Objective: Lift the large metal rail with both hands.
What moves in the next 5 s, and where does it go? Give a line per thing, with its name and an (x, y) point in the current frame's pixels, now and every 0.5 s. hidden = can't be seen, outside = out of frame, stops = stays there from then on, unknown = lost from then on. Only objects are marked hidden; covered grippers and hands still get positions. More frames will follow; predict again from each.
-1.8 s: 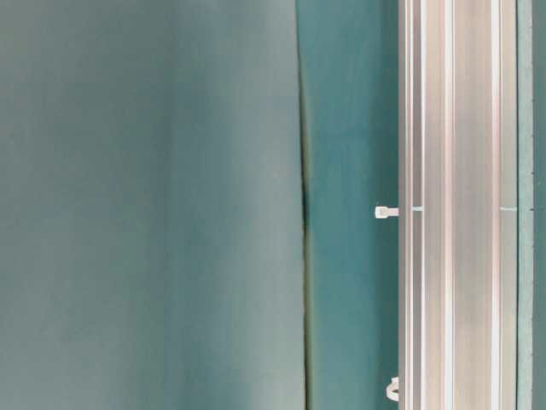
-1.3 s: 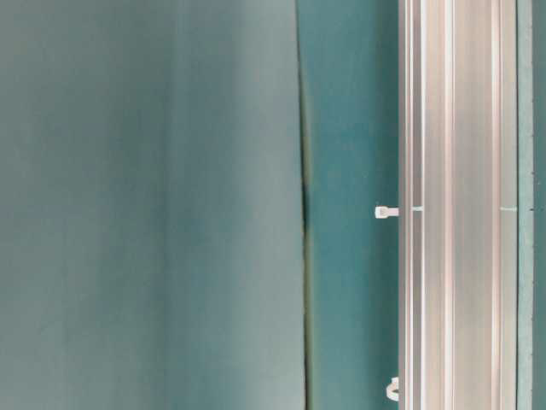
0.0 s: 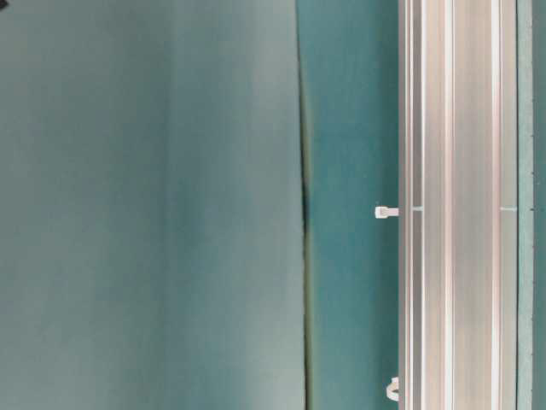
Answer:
large metal rail: (458, 207) (458, 207) (458, 207) (458, 207) (458, 207) (458, 207) (454, 205) (353, 209) hidden hidden hidden

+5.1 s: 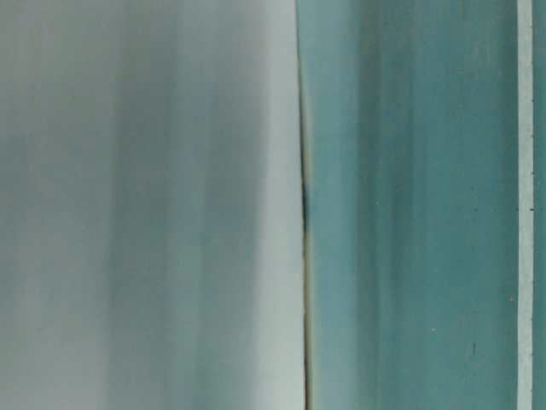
large metal rail: hidden hidden hidden (134, 204) (221, 212) (330, 212) (406, 211) (442, 208) (452, 208) (456, 207) (457, 207)

